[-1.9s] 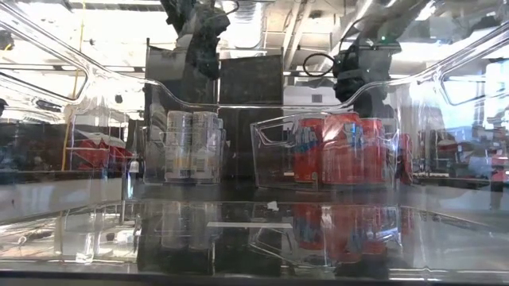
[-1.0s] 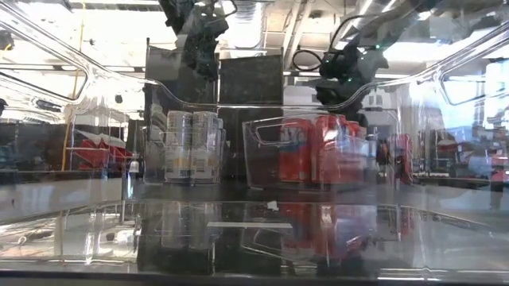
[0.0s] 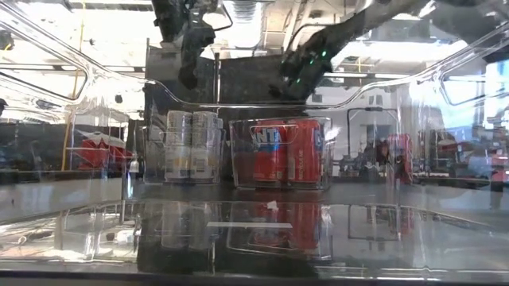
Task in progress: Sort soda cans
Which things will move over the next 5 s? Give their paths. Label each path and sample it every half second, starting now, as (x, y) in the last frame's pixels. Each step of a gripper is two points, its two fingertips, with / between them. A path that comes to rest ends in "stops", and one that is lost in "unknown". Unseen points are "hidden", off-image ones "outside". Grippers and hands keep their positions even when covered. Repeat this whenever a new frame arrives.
clear plastic bin with Fanta cans: (281, 153) (281, 153) (281, 153) (279, 153) (276, 154) (274, 154) (273, 155) (271, 155) (269, 156) stops
red Fanta can: (270, 152) (270, 152) (270, 152) (268, 152) (260, 152) (254, 153) (250, 153) (246, 153) stops
red Fanta can: (305, 152) (305, 152) (305, 152) (302, 152) (294, 152) (288, 153) (283, 153) (278, 154) stops
robot's left gripper: (192, 89)/(196, 88) (213, 80)/(214, 78) (241, 60)/(241, 60) (242, 79)/(242, 79) (221, 88)/(221, 88) (229, 87)/(229, 87) (274, 82)/(274, 82) (274, 125)/(274, 125) (266, 131)/(266, 131) (260, 134)/(260, 134) (262, 111)/(263, 110)
robot's right gripper: (273, 128)/(273, 128) (318, 88)/(318, 88) (346, 119)/(346, 119) (347, 158)/(347, 158) (324, 171)/(324, 171) (301, 164)/(301, 164) (306, 145)/(306, 145) (334, 106)/(334, 106) (338, 101)/(338, 101) (339, 102)/(339, 102) (336, 96)/(339, 99)

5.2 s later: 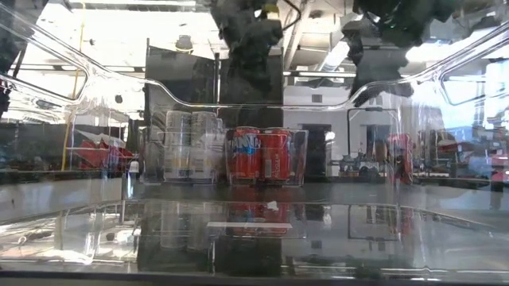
red cola can with dark graphic: hidden hidden hidden hidden hidden hidden hidden hidden hidden (372, 37) (396, 87)
robot's left gripper: (267, 92)/(269, 90) (277, 69)/(280, 65) (238, 30)/(240, 24) (189, 24)/(190, 17) (173, 41)/(176, 30) (173, 46)/(177, 33) (173, 47)/(177, 33) (173, 47)/(177, 33) (170, 47)/(174, 31) (167, 44)/(173, 26) (158, 36)/(163, 14)
robot's right gripper: (350, 99)/(355, 105) (404, 107)/(409, 113) (417, 65)/(436, 85) (503, 65)/outside outside outside outside outside outside outside/(406, 4) (389, 25)/(413, 68)

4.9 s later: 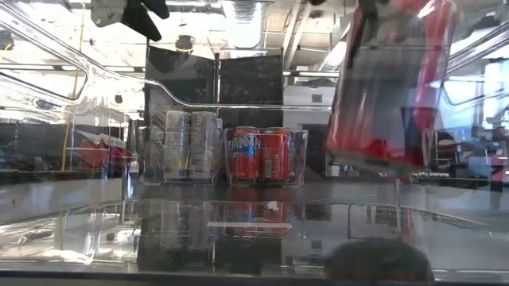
clear plastic bin: (258, 155) (274, 149) (298, 139) (305, 140) (312, 141) stops
red cola can with dark graphic: (390, 82) (419, 109) (411, 122) (393, 127) (374, 131) (365, 134) (361, 136) stops
robot's left gripper: (160, 38)/(166, 17) (152, 31)/(157, 8) (154, 31)/(159, 9) (152, 37)/(158, 18) (147, 44)/(152, 27) (148, 44)/(154, 27) (142, 40)/(145, 24) (131, 47)/(134, 34) (139, 45)/(143, 32) (156, 35)/(161, 18) (155, 36)/(159, 18)
robot's right gripper: (392, 12)/(413, 59) (412, 63)/(439, 91) (381, 94)/(408, 107) (349, 114)/(371, 118) (359, 111)/(377, 116) (349, 107)/(371, 112) outside/(369, 36) outside outside outside outside

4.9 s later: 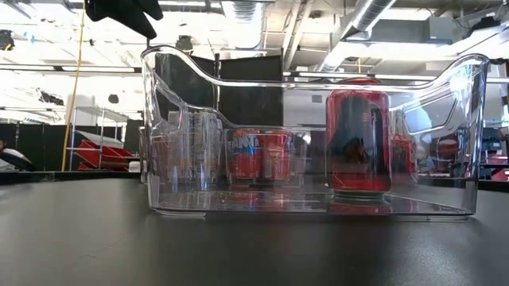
red Coca-Cola can: hidden hidden hidden (383, 47) (394, 103) (400, 125) stops
robot's left gripper: (155, 35)/(159, 18) (154, 37)/(158, 20) (149, 34)/(154, 16) (124, 27)/(127, 3) (115, 31)/(118, 8) (96, 27)/(89, 2) (22, 17)/outside outside outside outside outside
robot's right gripper: outside outside outside outside/(414, 17) (387, 87)/(424, 99) (361, 59)/(406, 81) outside/(329, 1) outside outside outside outside

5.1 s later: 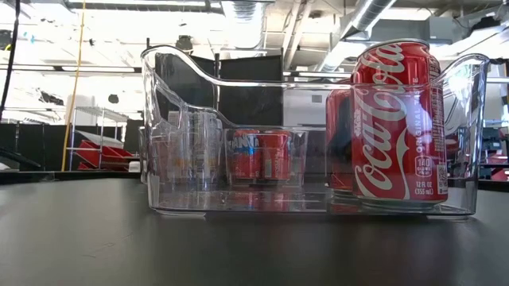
red Coca-Cola can: hidden hidden hidden hidden hidden (130, 33) (231, 41) (266, 71) (286, 71) (287, 126) (297, 131)
robot's left gripper: outside outside outside outside outside (126, 32)/outside (221, 42)/(217, 15) (258, 72)/(257, 51) (279, 71)/(269, 48) (277, 110)/(271, 97) (287, 107)/(287, 91)

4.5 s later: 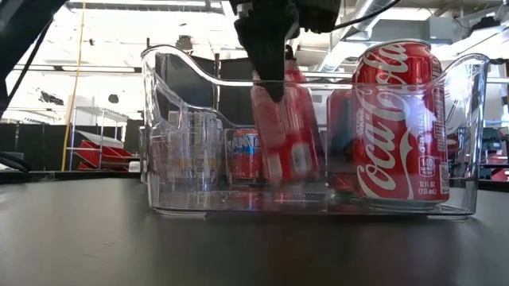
red Coca-Cola can: (287, 126) (297, 131) (306, 137) stops
robot's left gripper: (277, 110)/(271, 97) (287, 107)/(287, 91) (256, 52)/(254, 23) (257, 6)/outside (265, 6)/outside (246, 20)/outside (237, 28)/(243, 6) (237, 33)/(244, 14) (233, 35)/(241, 19) (226, 21)/(237, 8) (216, 11)/(227, 3)
robot's right gripper: outside outside outside (365, 34)/(396, 42) (391, 94)/(424, 91) (382, 114)/(416, 113) (380, 131)/(413, 133) (379, 150)/(413, 150) (377, 156)/(402, 155) (371, 138)/(396, 139) (369, 120)/(392, 124)

